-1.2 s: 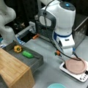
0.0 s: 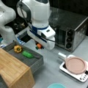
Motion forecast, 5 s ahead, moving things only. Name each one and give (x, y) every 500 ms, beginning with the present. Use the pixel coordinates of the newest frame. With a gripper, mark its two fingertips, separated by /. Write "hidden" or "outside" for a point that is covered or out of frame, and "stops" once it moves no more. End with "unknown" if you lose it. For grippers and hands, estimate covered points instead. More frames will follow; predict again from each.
orange toy carrot: (39, 46) (36, 47) (34, 51) (31, 54) (29, 58) (30, 60) stops
gripper: (42, 48)/(38, 45) (39, 50)/(35, 48) (36, 52)/(32, 51) (35, 56)/(30, 55) (31, 59)/(26, 57) (31, 58)/(23, 55) (31, 56)/(22, 51) (33, 52)/(27, 45) (37, 48)/(36, 41) (39, 47)/(44, 41) (42, 46)/(49, 39)

